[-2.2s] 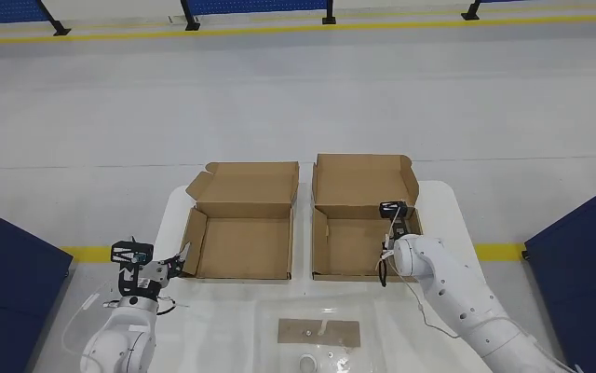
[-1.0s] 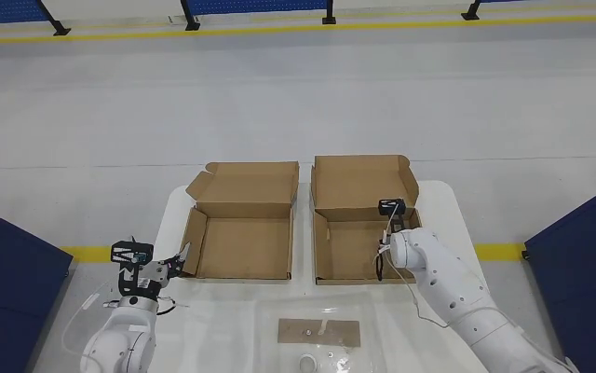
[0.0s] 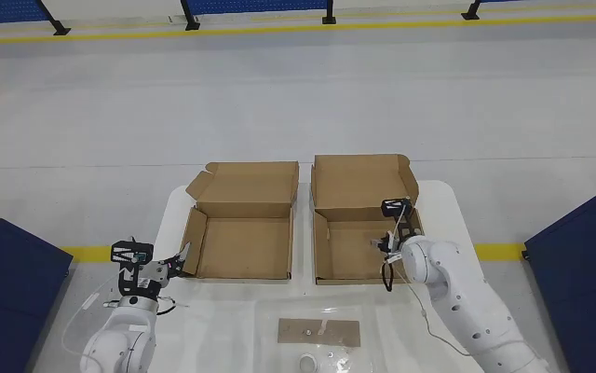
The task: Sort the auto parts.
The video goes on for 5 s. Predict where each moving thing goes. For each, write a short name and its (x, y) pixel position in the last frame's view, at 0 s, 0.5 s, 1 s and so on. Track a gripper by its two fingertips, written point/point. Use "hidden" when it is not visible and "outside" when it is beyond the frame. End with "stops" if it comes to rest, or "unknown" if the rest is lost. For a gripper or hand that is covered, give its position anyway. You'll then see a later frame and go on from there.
right gripper: (371, 242)/(414, 227) (363, 248)/(406, 225) (355, 265)/(389, 231) (352, 286)/(375, 242) (349, 301)/(365, 255) (345, 326)/(351, 276) (344, 343)/(344, 288) (350, 358)/(343, 299) (350, 368)/(338, 309) (347, 369)/(335, 313) (344, 371)/(332, 317)

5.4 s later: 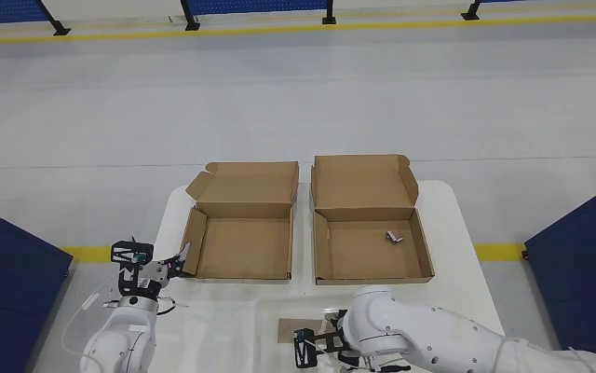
right gripper: (342, 371)/(330, 320) (339, 371)/(327, 323) (336, 371)/(324, 326) (334, 371)/(321, 327) (333, 371)/(321, 333) (332, 361)/(327, 347) (332, 358)/(329, 351) (332, 358)/(329, 351) (332, 358)/(329, 351) (333, 359)/(331, 352) (338, 355)/(335, 348)

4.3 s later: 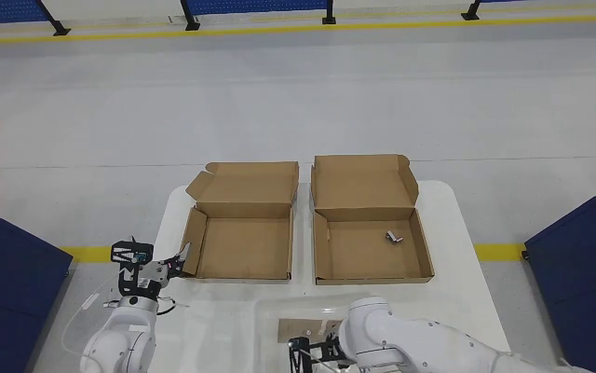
small silver nut: hidden hidden hidden (342, 357) (337, 362) (336, 363) (339, 347) (358, 318) (376, 297) (384, 285) (388, 278)
right gripper: (333, 359)/(331, 352) (335, 358)/(332, 350) (344, 353)/(341, 347) (344, 360)/(342, 353) (339, 365)/(338, 358) (338, 366)/(337, 359) (343, 348)/(339, 343) (363, 319)/(356, 317) (382, 297)/(372, 296) (390, 285)/(379, 285) (393, 278)/(383, 279)

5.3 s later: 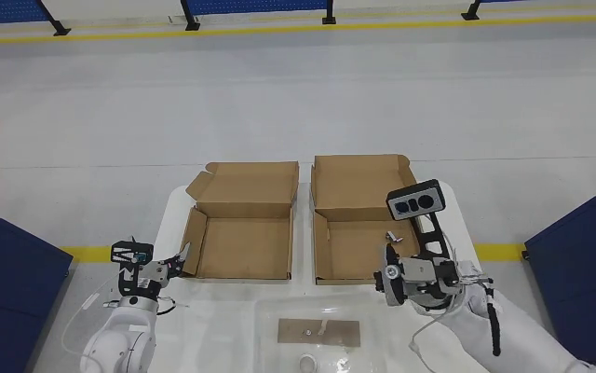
small silver nut: (392, 272) (400, 260) (408, 248) (381, 249) (388, 248) (389, 248) (386, 248) (376, 245) (366, 242) (358, 229) (359, 228)
right gripper: (398, 271)/(387, 273) (406, 259)/(395, 261) (414, 247)/(403, 249) (386, 248)/(376, 250) (393, 247)/(382, 249) (394, 247)/(383, 249) (391, 247)/(381, 249) (380, 245)/(374, 244) (369, 243)/(368, 240) (359, 232)/(360, 228) (359, 231)/(361, 227)

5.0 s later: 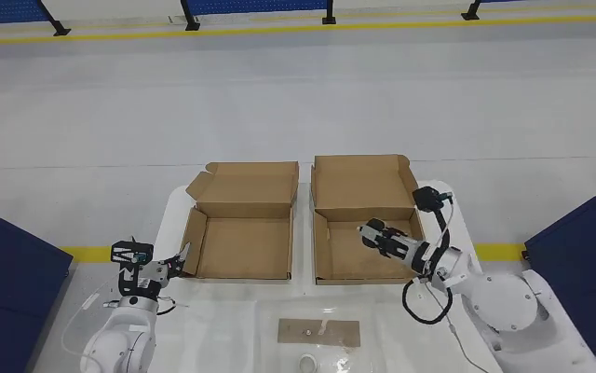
right gripper: (359, 231)/(361, 227) (369, 228)/(372, 225) (372, 228)/(377, 225) (368, 226)/(373, 222) (365, 226)/(370, 223) (364, 230)/(370, 228) (362, 233)/(368, 230) (360, 234)/(366, 231) (358, 235)/(367, 231) (352, 233)/(373, 225) (344, 233)/(380, 220)

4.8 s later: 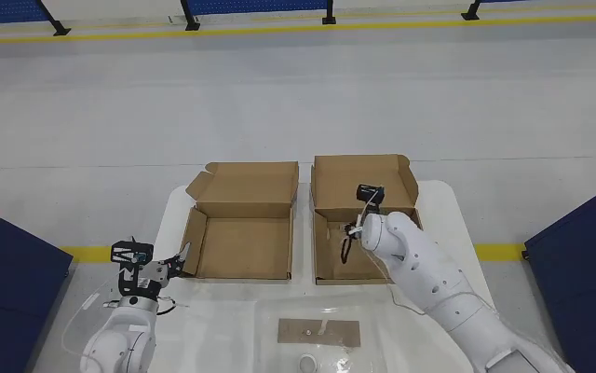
left gripper: (132, 237)/(189, 243) (132, 237)/(189, 243) (132, 237)/(189, 243) (132, 237)/(189, 243) (135, 237)/(192, 245) (142, 238)/(198, 250) (164, 245)/(213, 266) (194, 255)/(233, 290) (224, 265)/(254, 313) (241, 271)/(264, 327) (269, 289)/(283, 350)
right gripper: (345, 229)/(382, 219) (343, 239)/(376, 222) (356, 254)/(378, 236) (368, 270)/(380, 250) (376, 279)/(381, 258) stops

